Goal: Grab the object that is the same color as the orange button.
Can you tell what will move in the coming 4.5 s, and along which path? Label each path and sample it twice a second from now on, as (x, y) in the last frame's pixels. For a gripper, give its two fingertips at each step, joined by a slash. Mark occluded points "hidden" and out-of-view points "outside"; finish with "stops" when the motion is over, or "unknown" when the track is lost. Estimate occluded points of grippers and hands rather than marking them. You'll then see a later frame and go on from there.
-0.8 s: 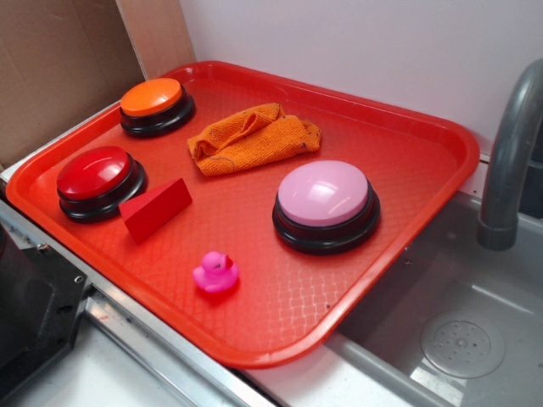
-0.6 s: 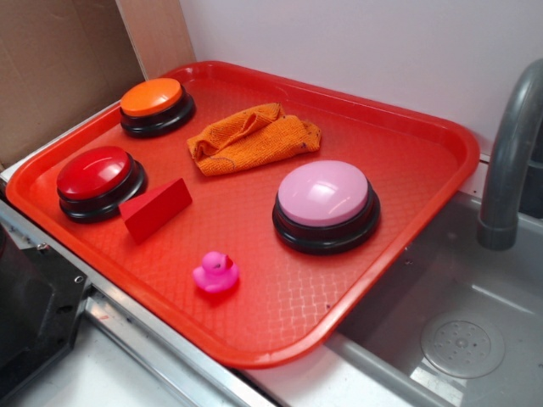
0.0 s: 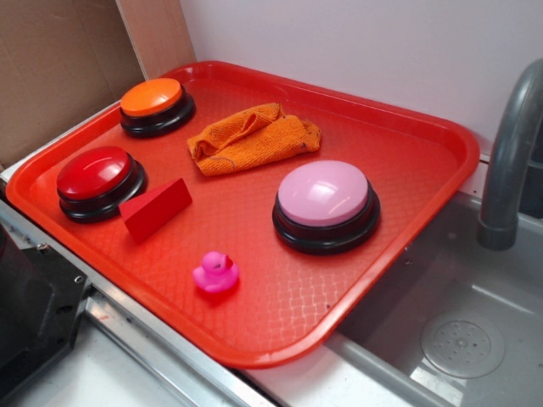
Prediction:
orange cloth: (253, 140) (253, 140) (253, 140) (253, 140) (253, 140) (253, 140) (253, 140) (253, 141) (250, 138) (252, 109)
robot's right gripper: outside outside outside/(292, 1) (214, 46)/(236, 62) (195, 96)/(213, 119) (199, 100)/(213, 130) (205, 121)/(222, 153) (198, 137)/(215, 164) (198, 136)/(208, 150) (191, 58)/(200, 65)

